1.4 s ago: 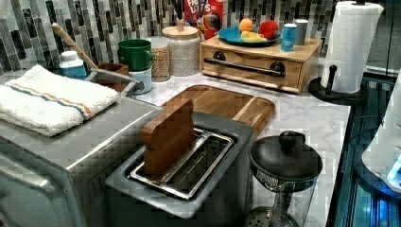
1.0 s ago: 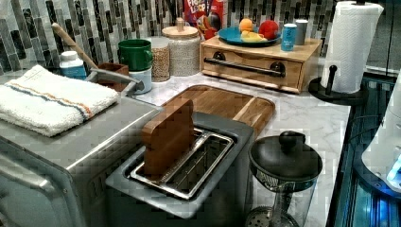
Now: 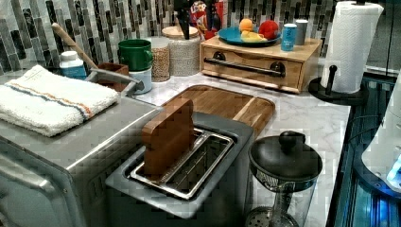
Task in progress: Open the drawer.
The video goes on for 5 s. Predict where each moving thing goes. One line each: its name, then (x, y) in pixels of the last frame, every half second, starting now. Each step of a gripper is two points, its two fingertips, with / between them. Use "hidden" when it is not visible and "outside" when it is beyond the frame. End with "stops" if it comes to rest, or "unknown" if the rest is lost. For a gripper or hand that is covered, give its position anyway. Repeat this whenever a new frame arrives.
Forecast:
black robot gripper: (187, 39)/(208, 31) (199, 45)/(217, 36) (207, 51)/(223, 41) (214, 60)/(228, 49) (226, 66)/(240, 55) (230, 70)/(244, 59) (228, 74)/(241, 63) (229, 83)/(242, 72) (229, 85)/(242, 75) (227, 84)/(242, 75) (219, 90)/(234, 80)

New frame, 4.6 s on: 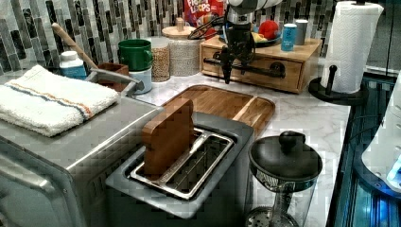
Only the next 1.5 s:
wooden drawer with black handle: (258, 62) (250, 68) (237, 80) (236, 81)
black robot gripper: (227, 84)/(242, 75) (216, 93)/(230, 83) (200, 110)/(214, 98) (197, 111)/(213, 99)

